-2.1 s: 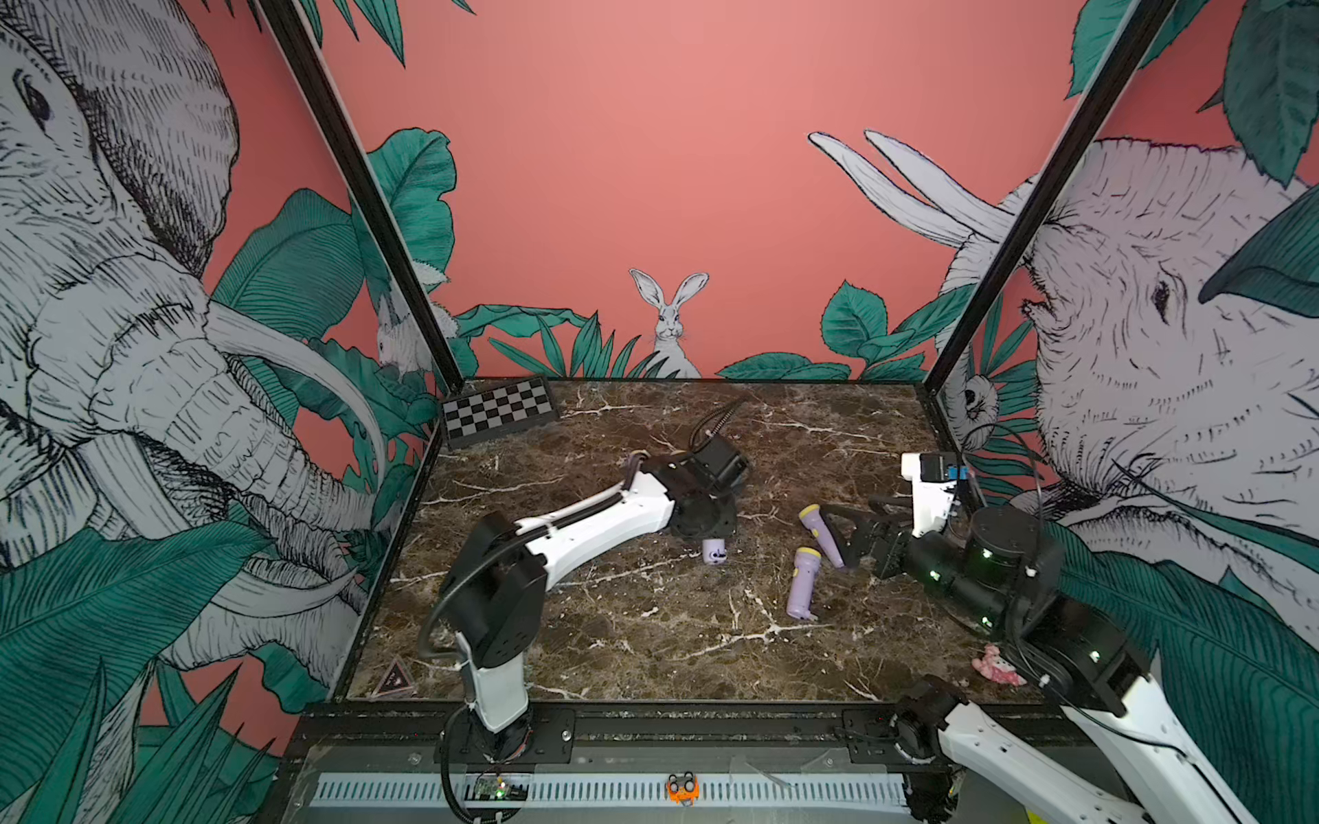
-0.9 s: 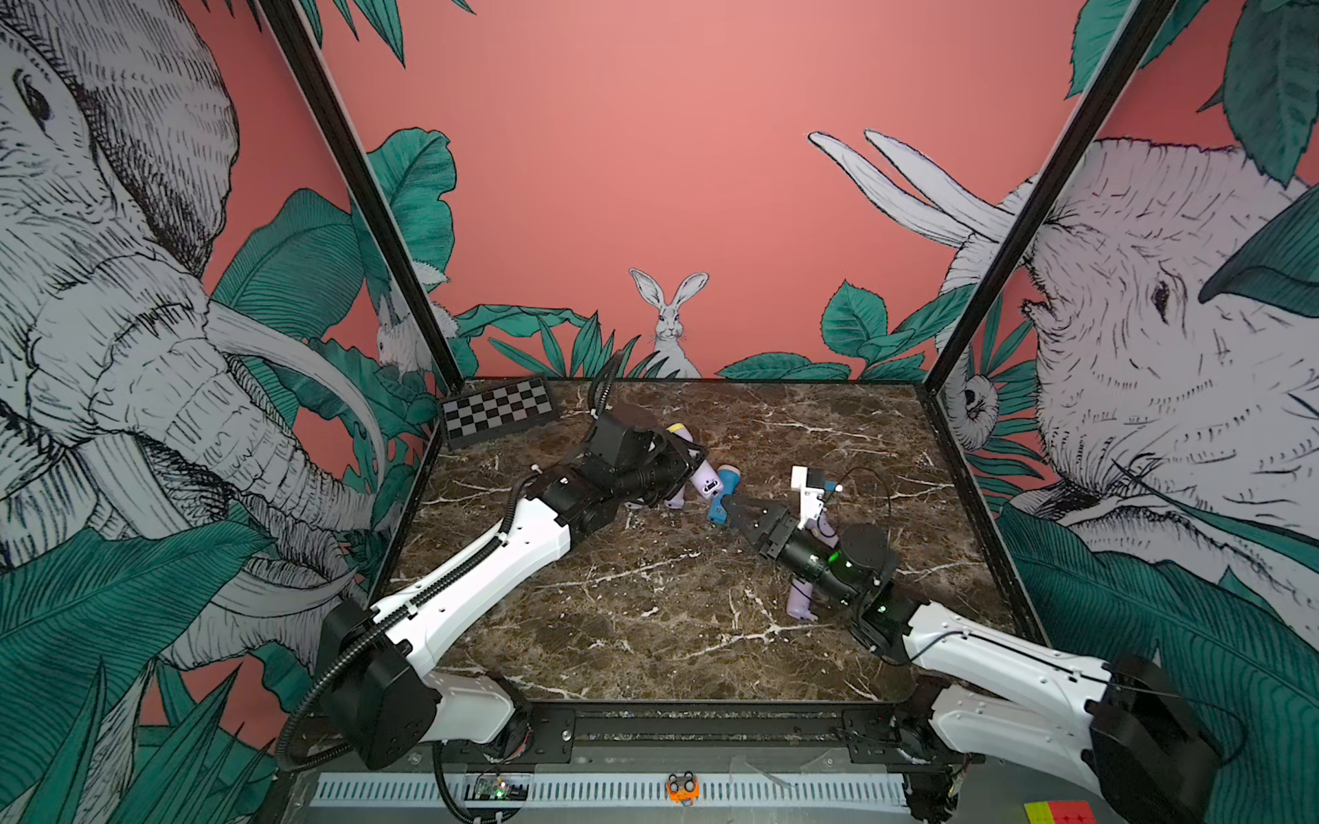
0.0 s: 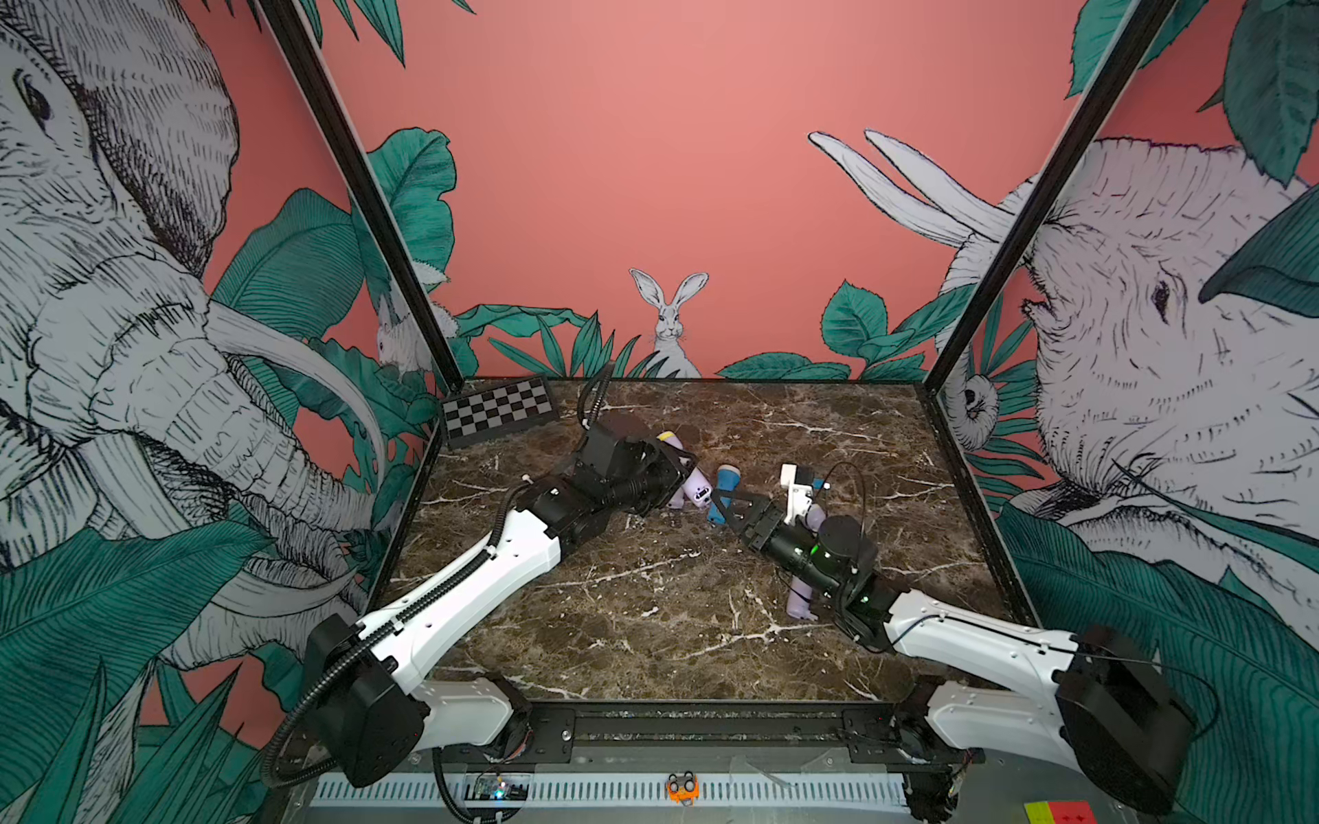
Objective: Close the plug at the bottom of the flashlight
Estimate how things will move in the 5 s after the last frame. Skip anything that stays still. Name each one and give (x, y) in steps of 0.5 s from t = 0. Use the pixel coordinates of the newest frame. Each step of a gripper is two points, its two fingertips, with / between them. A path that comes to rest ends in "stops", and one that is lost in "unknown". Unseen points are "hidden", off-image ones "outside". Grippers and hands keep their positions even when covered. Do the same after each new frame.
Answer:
robot's right gripper: (712, 496)/(722, 512) (706, 502)/(715, 517) (713, 504)/(718, 519) (707, 507)/(711, 516) (702, 503)/(708, 513) (701, 503)/(708, 514) (706, 494)/(716, 511) (714, 505)/(731, 524) (734, 492)/(752, 497) (712, 499)/(731, 501) (710, 493)/(730, 495)

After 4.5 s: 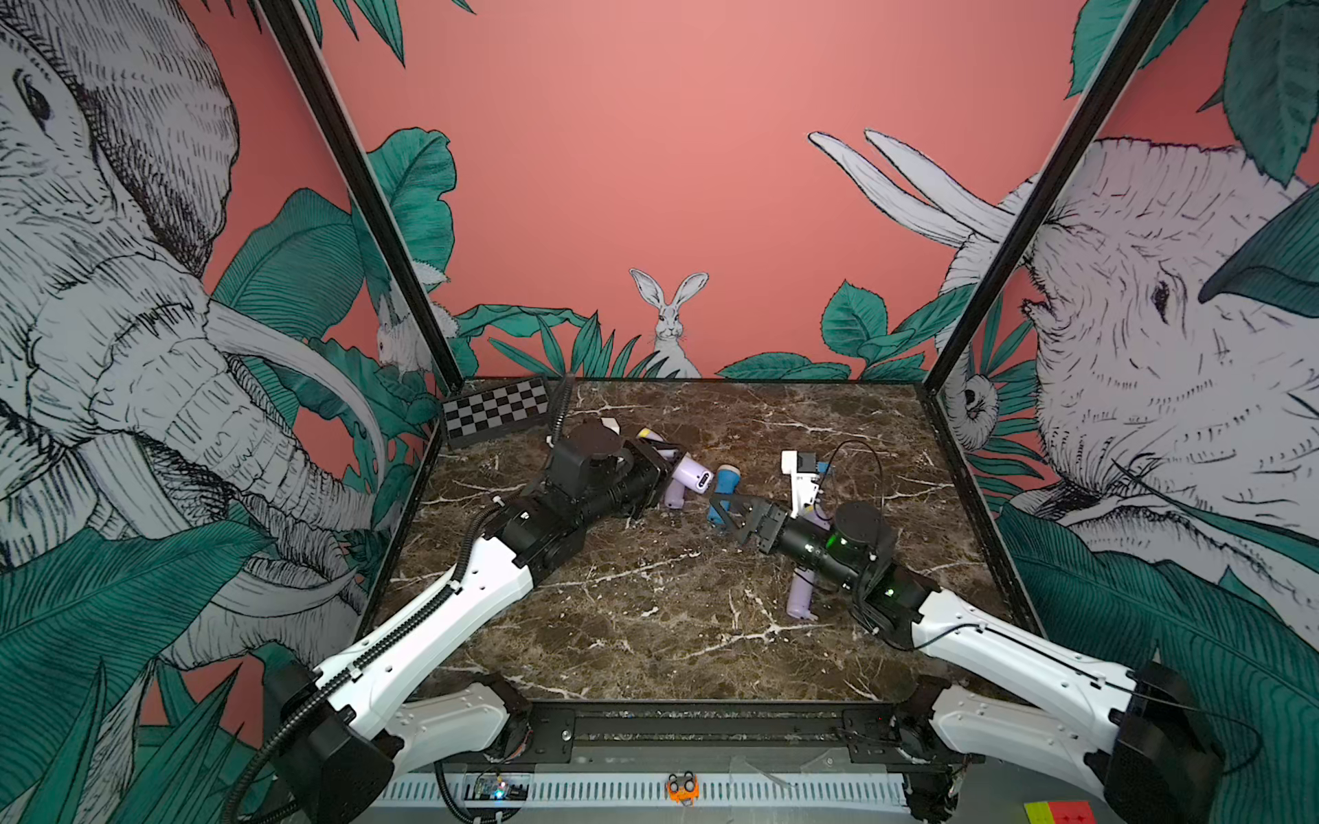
purple flashlight with yellow rim: (674, 459) (674, 459) (674, 459) (672, 455) (672, 459) (670, 457) (668, 457) (666, 457) (664, 458) (655, 461) (610, 467)
robot's left gripper: (676, 464)/(683, 448) (676, 464)/(683, 448) (676, 465)/(683, 449) (675, 460)/(682, 444) (674, 463)/(681, 447) (671, 460)/(678, 445) (671, 461)/(678, 445) (671, 461)/(678, 445) (670, 461)/(677, 445) (658, 468)/(665, 453) (598, 471)/(616, 464)
robot's right gripper: (712, 499)/(731, 501) (710, 493)/(730, 495) (710, 488)/(730, 493) (708, 481)/(728, 486) (711, 494)/(733, 502) (722, 475)/(739, 477) (706, 491)/(722, 494) (703, 486)/(719, 488) (710, 496)/(734, 508) (732, 479)/(754, 483) (776, 483)/(812, 472)

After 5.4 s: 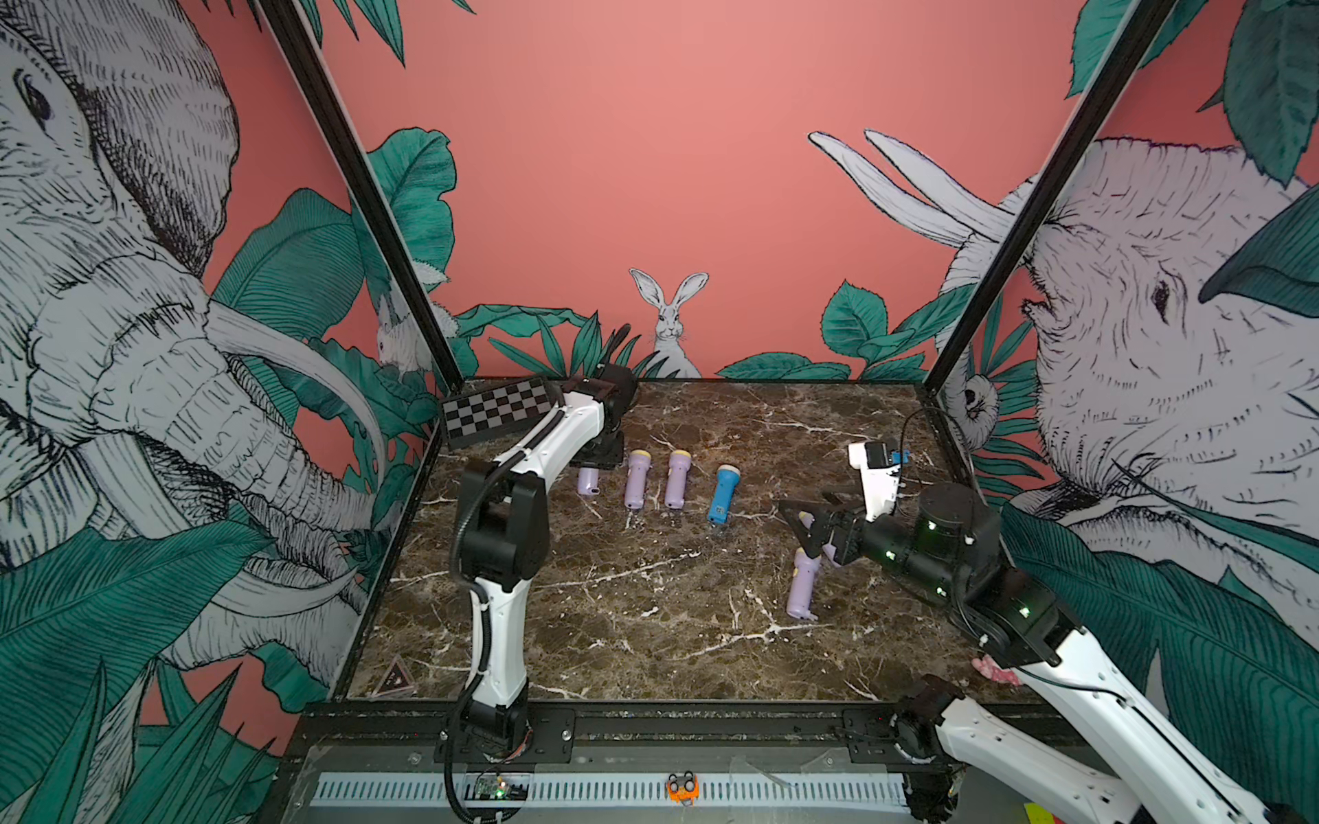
purple flashlight with yellow rim: (802, 583) (802, 583) (802, 583) (802, 583) (833, 591) (837, 593) (837, 593) (827, 604) (816, 617) (804, 630) (806, 634)
robot's left gripper: (581, 466)/(598, 467) (582, 478)/(597, 483) (568, 464)/(609, 478) (706, 496)/(758, 517) (756, 568)/(804, 588) (779, 558)/(835, 563) (822, 583)/(875, 572) (810, 595)/(859, 584) (791, 589)/(832, 584) (783, 592)/(828, 587) (761, 567)/(815, 553)
robot's right gripper: (782, 505)/(820, 492) (783, 511)/(820, 496) (784, 512)/(822, 495) (879, 493)/(938, 476) (934, 504)/(1003, 490) (934, 511)/(1004, 495) (960, 525)/(1031, 507) (961, 538)/(1031, 515) (949, 543)/(1016, 517) (943, 545)/(1008, 519) (930, 546)/(994, 520)

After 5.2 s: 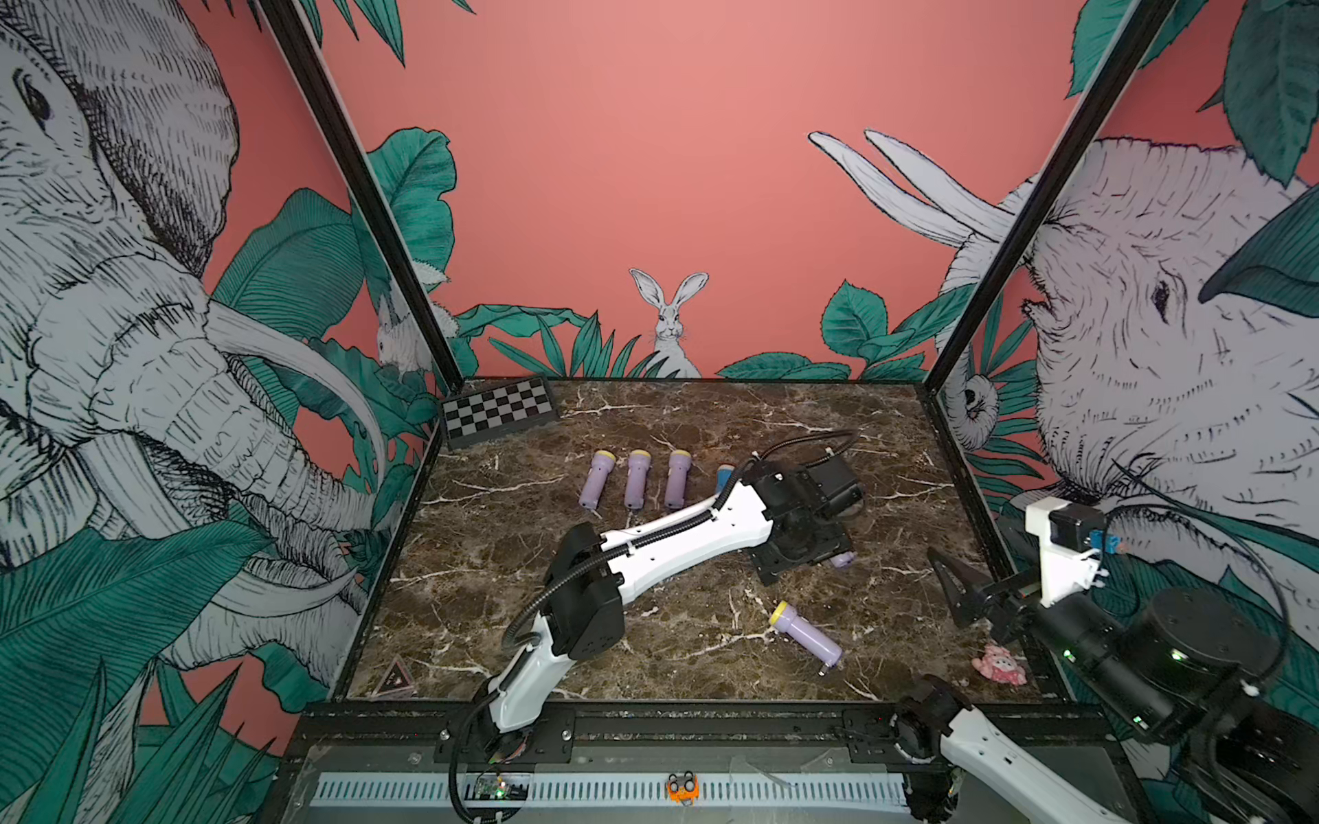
purple flashlight with yellow rim: (806, 634) (806, 634) (806, 634) (806, 638) (807, 637) (806, 630) (787, 608) (749, 564) (717, 538) stops
robot's left gripper: (779, 575)/(831, 550) (785, 636)/(832, 607) (790, 664)/(828, 638) (776, 642)/(810, 622) (789, 636)/(820, 622) (790, 624)/(812, 615) (781, 603)/(798, 598) (735, 558)/(753, 553) (705, 532)/(723, 527) (708, 531)/(727, 524) (704, 546)/(722, 537)
robot's right gripper: (928, 547)/(991, 521) (933, 568)/(989, 539) (935, 587)/(987, 554) (923, 587)/(974, 556) (907, 575)/(958, 548) (907, 572)/(957, 545) (904, 569)/(955, 543) (845, 580)/(885, 555) (786, 575)/(809, 566) (754, 560)/(786, 557) (737, 582)/(775, 558)

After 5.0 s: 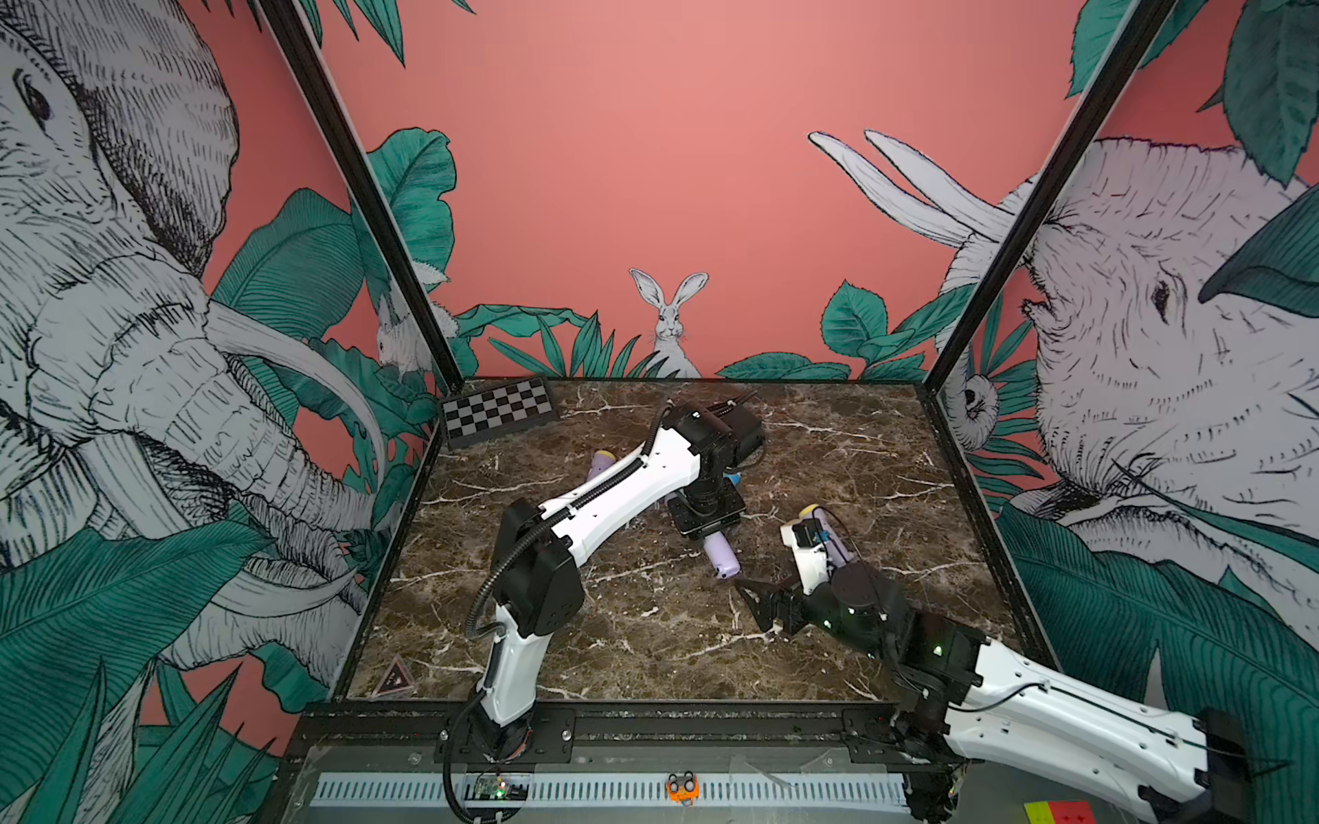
purple flashlight with yellow rim: (713, 542) (721, 545) (724, 547) (726, 545) (728, 545) (724, 551) (697, 561) (685, 518) (712, 508) (744, 527) (754, 538)
robot's left gripper: (704, 546)/(722, 537) (714, 551)/(731, 541) (716, 552)/(733, 541) (718, 552)/(735, 541) (723, 546)/(739, 535) (722, 554)/(739, 543) (682, 571)/(702, 564) (672, 505)/(691, 505) (721, 502)/(739, 502) (738, 526)/(755, 527) (750, 535)/(767, 537)
robot's right gripper: (737, 582)/(775, 558) (744, 572)/(790, 544) (742, 587)/(785, 556) (737, 583)/(782, 554) (744, 573)/(792, 547) (756, 572)/(804, 544) (799, 541)/(850, 522) (855, 525)/(913, 506) (855, 537)/(913, 516) (854, 542)/(912, 520) (847, 544)/(903, 521)

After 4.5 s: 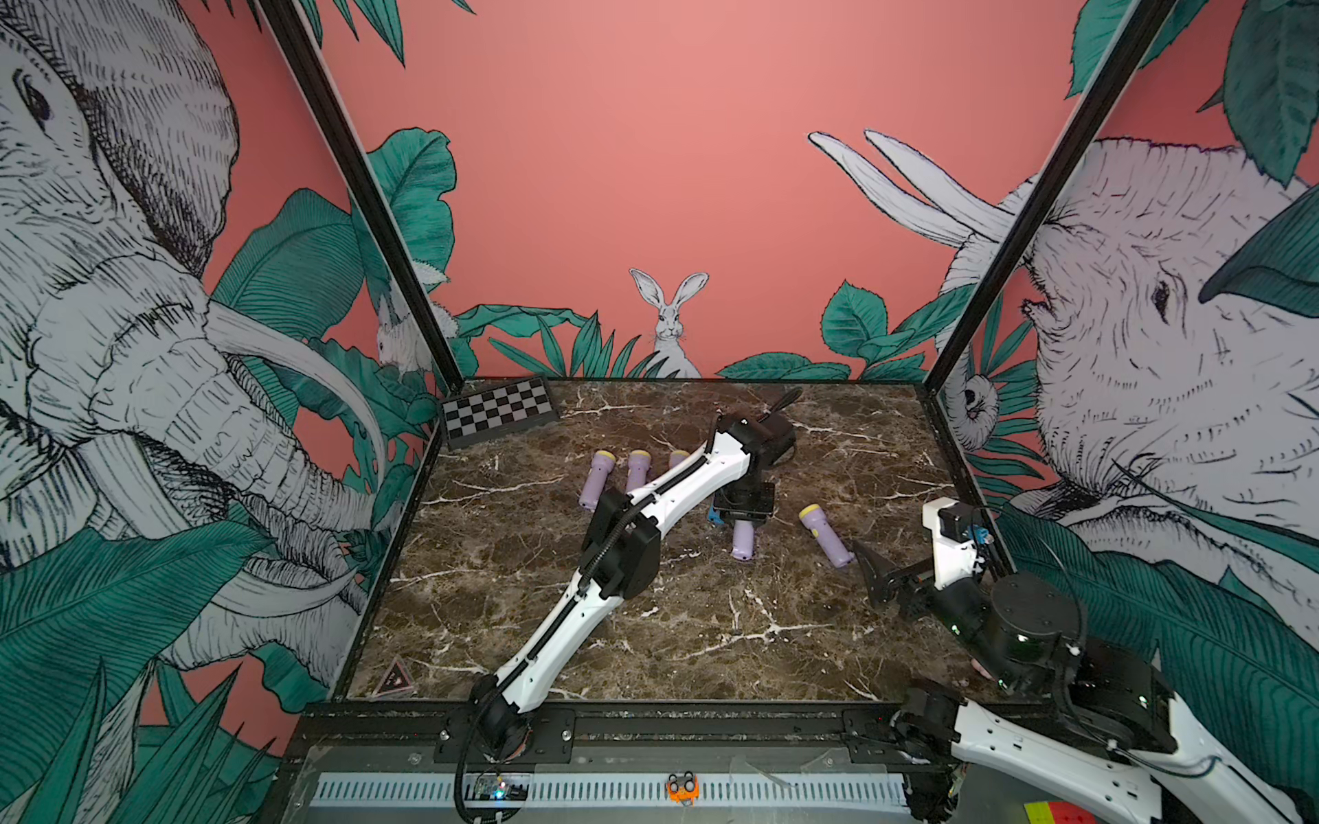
purple flashlight with yellow rim: (744, 527) (754, 538) (751, 548) stops
purple flashlight with yellow rim: (824, 536) (824, 536) (824, 536) (824, 536) (824, 536) (824, 536) (824, 536) (826, 536) (826, 537) (819, 519) (813, 504)
robot's left gripper: (738, 526)/(755, 527) (750, 535)/(767, 537) (745, 549)/(762, 551) (731, 550)/(774, 556) (718, 505)/(768, 508) (679, 519)/(729, 524) (680, 525)/(728, 531) (660, 523)/(710, 544) (664, 504)/(714, 533) (683, 515)/(729, 554) (741, 530)/(774, 577)
robot's right gripper: (854, 542)/(912, 520) (847, 544)/(903, 521) (834, 545)/(890, 525) (832, 549)/(888, 535) (824, 538)/(877, 546) (820, 533)/(858, 543) (810, 523)/(840, 529) (812, 531)/(840, 534) (810, 538)/(832, 540) (813, 534)/(828, 536) (784, 475)/(801, 478)

